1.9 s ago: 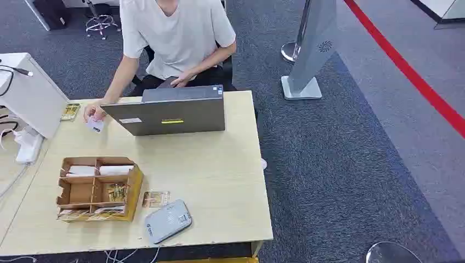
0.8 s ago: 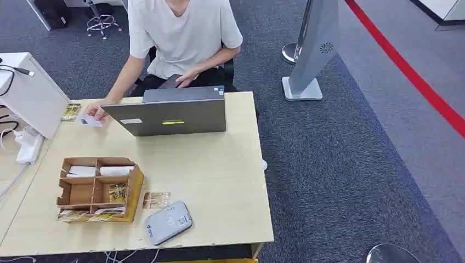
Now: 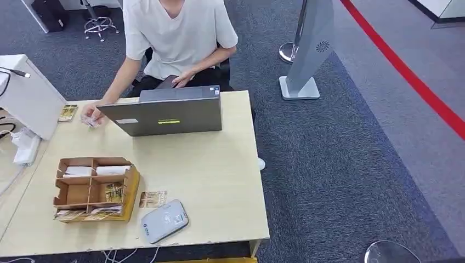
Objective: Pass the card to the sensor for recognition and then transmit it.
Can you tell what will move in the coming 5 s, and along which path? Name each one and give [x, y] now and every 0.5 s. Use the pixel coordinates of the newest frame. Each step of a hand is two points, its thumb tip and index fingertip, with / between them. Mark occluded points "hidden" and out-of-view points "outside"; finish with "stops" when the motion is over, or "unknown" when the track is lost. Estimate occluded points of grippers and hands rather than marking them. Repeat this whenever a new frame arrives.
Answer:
white ID card: [90, 121] [68, 118] [87, 127] [100, 131] [105, 129] [102, 126] [103, 130] [138, 154] [158, 188] [168, 214] [169, 220]
grey five-fingered robot hand: outside outside outside [104, 141]/[100, 92] [110, 137]/[108, 103] [108, 129]/[109, 122] [111, 131]/[112, 124] [146, 156]/[148, 150] [164, 190]/[168, 183] [174, 216]/[178, 209] [175, 223]/[179, 217]
human hand on the left: [94, 118]/[84, 120] [73, 115]/[75, 121] [91, 118]/[85, 124] [102, 120]/[93, 126] [100, 120]/[91, 125] [94, 121]/[84, 124] [96, 134]/[84, 136] [85, 149]/[79, 146] stops

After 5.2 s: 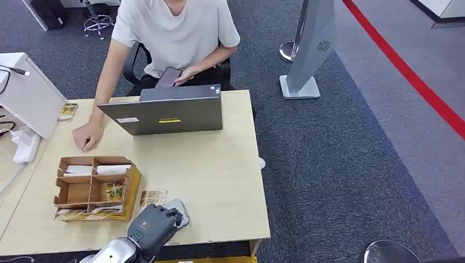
white ID card: [170, 220] [169, 173] [147, 120] [102, 87] [78, 110] [88, 141] [97, 143] [98, 143] stops
grey five-fingered robot hand: [177, 224]/[179, 218] [170, 176]/[173, 168] [144, 123]/[146, 114] [100, 90]/[101, 79] [75, 99]/[73, 72] [81, 111]/[80, 64] [96, 136]/[99, 89] [112, 181]/[120, 136] [124, 220]/[136, 176] [121, 229]/[136, 185] [119, 230]/[133, 186]
human hand on the left: [86, 149]/[80, 146] [85, 148]/[79, 145] [82, 132]/[76, 130] [94, 87]/[84, 88] [73, 107]/[63, 110] [81, 136]/[71, 138] [90, 138]/[81, 141] stops

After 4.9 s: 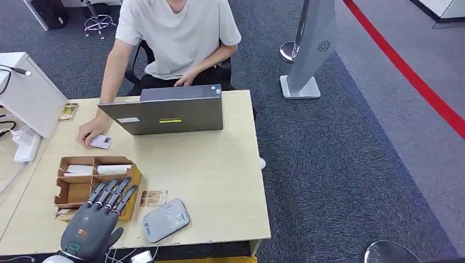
gold hotel key card: hidden [103, 214] [103, 214] [103, 214] [103, 214] [103, 214] [103, 214] [103, 214] hidden [105, 243] [105, 243]
grey five-fingered robot hand: [121, 230]/[136, 186] [111, 231]/[119, 187] [109, 233]/[119, 186] [111, 232]/[119, 186] [111, 233]/[118, 187] [110, 233]/[117, 189] [110, 233]/[115, 192] [109, 227]/[112, 202] [108, 219]/[110, 211] [108, 219]/[110, 212] [100, 220]/[100, 203]

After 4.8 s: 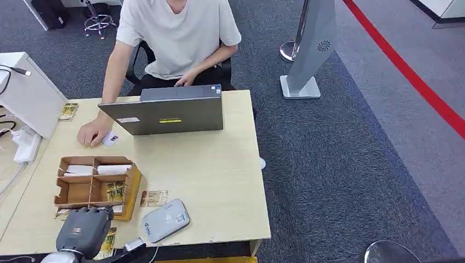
cardboard organizer box: [98, 189] [98, 189] [98, 189] [98, 189] [98, 189] [98, 189] [98, 189] [90, 191] stops
grey five-fingered robot hand: [108, 219]/[110, 212] [88, 220]/[84, 189] [70, 221]/[62, 172] [66, 223]/[57, 176] [69, 228]/[60, 181] [73, 233]/[67, 187] [83, 237]/[79, 192] [85, 228]/[83, 204] [86, 224]/[84, 208] [87, 224]/[86, 209] [90, 218]/[88, 185]
human hand on the left: [94, 143]/[88, 144] [94, 143]/[87, 144] [93, 143]/[85, 144] [91, 143]/[84, 144] [91, 143]/[84, 144] [91, 143]/[84, 144] [91, 143]/[84, 144] [90, 143]/[84, 144] [94, 152]/[77, 151] [104, 154]/[87, 174] [108, 152]/[89, 170]
human hand on the right: [175, 84]/[182, 86] [180, 87]/[185, 92] [184, 90]/[187, 96] outside outside outside outside outside outside outside outside

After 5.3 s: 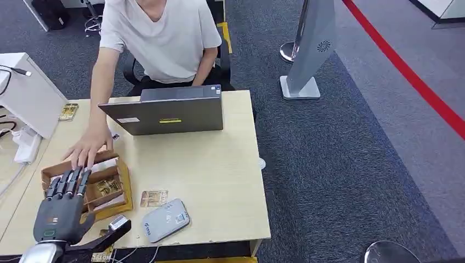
cardboard organizer box: [87, 190] [94, 187] stops
grey five-fingered robot hand: [92, 214]/[89, 171] [93, 221]/[89, 175] [92, 222]/[86, 175] [88, 220]/[83, 175] [88, 218]/[83, 173] [89, 217]/[85, 173] [86, 217]/[80, 173] [83, 217]/[76, 173] [80, 218]/[72, 173] stops
human hand on the left: [110, 150]/[90, 167] [118, 151]/[101, 158] stops

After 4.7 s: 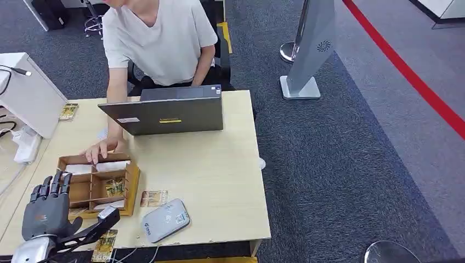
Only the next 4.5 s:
gold hotel key card: [70, 214] [70, 214] [70, 214] [70, 212] [71, 206] [72, 203] [71, 190] [66, 153] [60, 106] [57, 84]
grey five-fingered robot hand: [79, 219]/[70, 174] [80, 219]/[70, 174] [81, 219]/[71, 174] [79, 214]/[73, 187] [75, 208]/[74, 200] [76, 206]/[75, 198] [74, 194]/[73, 186] [68, 156]/[67, 148] [62, 109]/[61, 100] [60, 88]/[59, 78]
human hand on the left: [118, 151]/[104, 157] [118, 151]/[104, 157] [118, 151]/[104, 157] [118, 151]/[104, 157] [118, 151]/[104, 157] [118, 151]/[104, 157] [119, 150]/[106, 156] [106, 138]/[91, 141] [77, 110]/[64, 106] [66, 94]/[60, 86]

